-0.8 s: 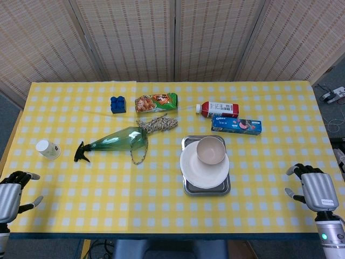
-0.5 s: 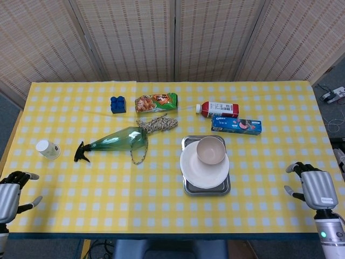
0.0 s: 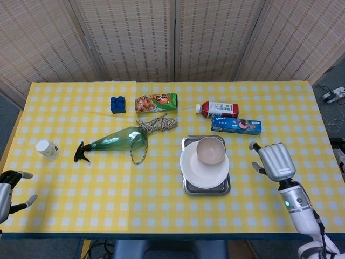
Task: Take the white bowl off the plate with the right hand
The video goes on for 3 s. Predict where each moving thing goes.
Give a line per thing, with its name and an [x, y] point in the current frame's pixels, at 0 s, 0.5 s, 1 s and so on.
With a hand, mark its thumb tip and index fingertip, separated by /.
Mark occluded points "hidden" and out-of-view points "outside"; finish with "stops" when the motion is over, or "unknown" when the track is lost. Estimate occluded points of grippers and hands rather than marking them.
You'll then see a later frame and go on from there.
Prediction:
off-white bowl: [211, 151] [211, 151] [211, 151] [213, 145] [187, 157] [166, 171] [164, 175]
left robot hand: [37, 196]/[32, 176] [35, 195]/[30, 175] [35, 195]/[30, 175] [34, 194]/[29, 174] [23, 191]/[16, 172] [12, 189]/[4, 170] [9, 189]/[0, 169]
right robot hand: [253, 163]/[250, 148] [235, 167]/[231, 152] [222, 165]/[217, 152] [216, 161]/[212, 152] [191, 171]/[187, 164] [172, 181]/[163, 171] [169, 182]/[154, 167]

